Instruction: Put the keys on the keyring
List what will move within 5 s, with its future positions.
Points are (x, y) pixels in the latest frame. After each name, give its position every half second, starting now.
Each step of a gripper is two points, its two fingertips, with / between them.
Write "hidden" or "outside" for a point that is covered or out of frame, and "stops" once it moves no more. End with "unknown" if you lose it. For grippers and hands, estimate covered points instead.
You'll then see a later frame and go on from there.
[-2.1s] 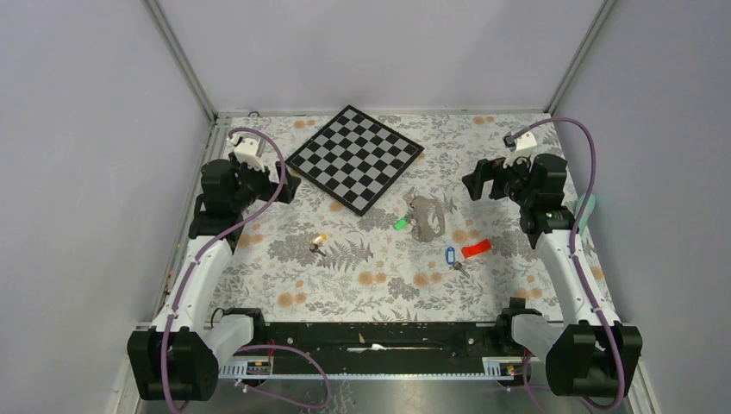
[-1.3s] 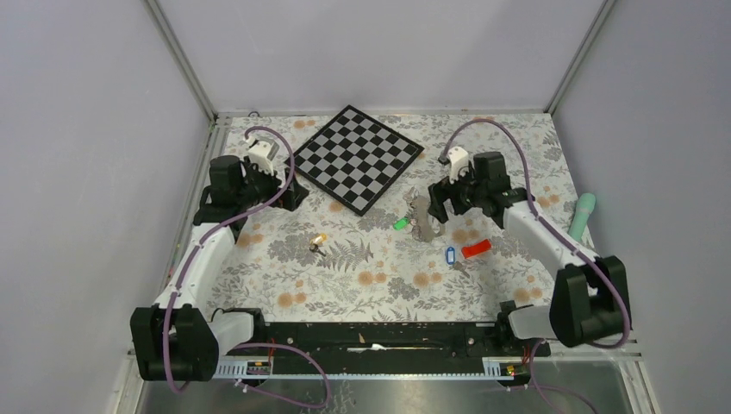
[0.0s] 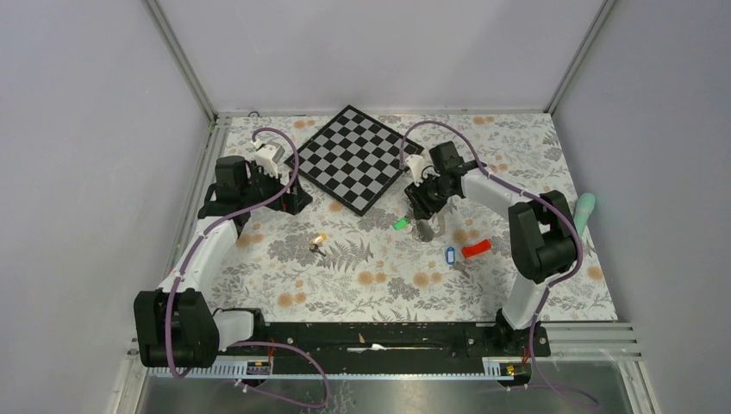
large metal keyring: (427, 217) (427, 217) (428, 219) (428, 220) (428, 222) (428, 224) (429, 225) (429, 225) (429, 225) (414, 213) (401, 212)
robot's left gripper: (287, 189)/(312, 198) (288, 189)/(312, 198) (288, 189)/(313, 199) (289, 189)/(313, 199) (289, 189)/(313, 199) (289, 189)/(313, 199) (289, 189)/(313, 199) (289, 189)/(313, 199) (294, 187)/(317, 198) (358, 156)/(366, 173) (393, 191)/(393, 205)
robot's right gripper: (416, 218)/(423, 209) (414, 229)/(420, 221) (414, 236)/(416, 233) (418, 230)/(418, 230) (428, 246)/(432, 237) (428, 245)/(433, 234) (426, 242)/(429, 235) (425, 240)/(426, 239) (424, 235)/(424, 235) (408, 198)/(408, 198) (398, 202)/(398, 202)

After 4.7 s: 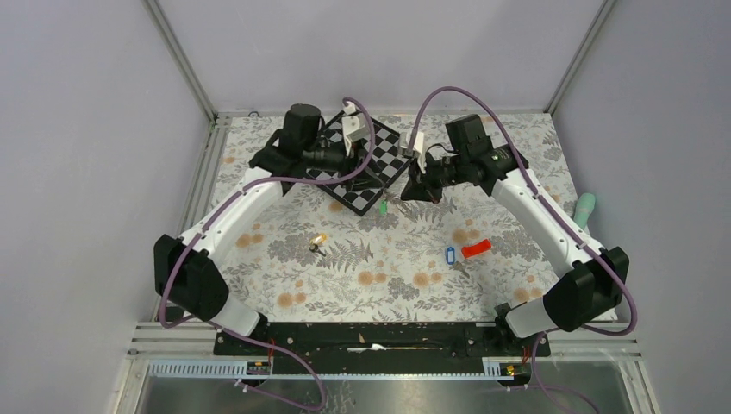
large metal keyring: (402, 207) (400, 217) (401, 220) (401, 220) (400, 222) (400, 222) (392, 223) (395, 222) (408, 219) stops
key with green tag: (384, 207) hidden (380, 216) (381, 217) (382, 216) (383, 217) (373, 218) (380, 217) (408, 225) (393, 222) (390, 222)
robot's left gripper: (382, 170)/(385, 183) (393, 203)/(393, 213) (388, 208)/(385, 224) (390, 205)/(389, 212) (392, 209)/(392, 210) (389, 210)/(389, 210) (388, 207)/(388, 207) (388, 205)/(388, 205) (381, 201)/(381, 205) (394, 190)/(393, 206) (398, 203)/(398, 206)

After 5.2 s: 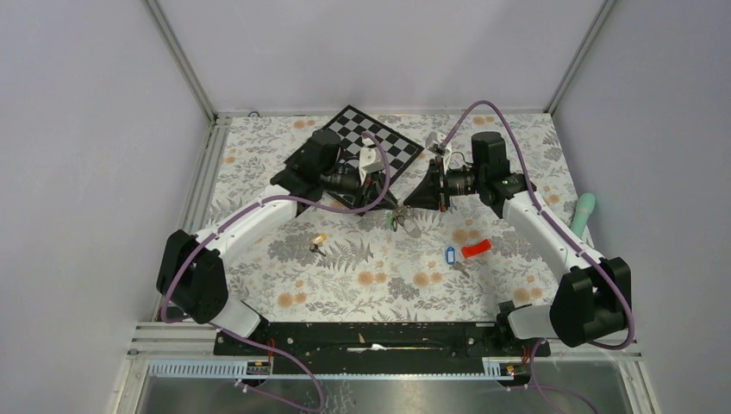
robot's right gripper: (403, 203)/(403, 203) (404, 205)/(404, 205) (404, 205)/(404, 205) (405, 201)/(406, 200) (407, 201)/(411, 187) (402, 210)/(404, 199) (404, 216)/(405, 205) stops

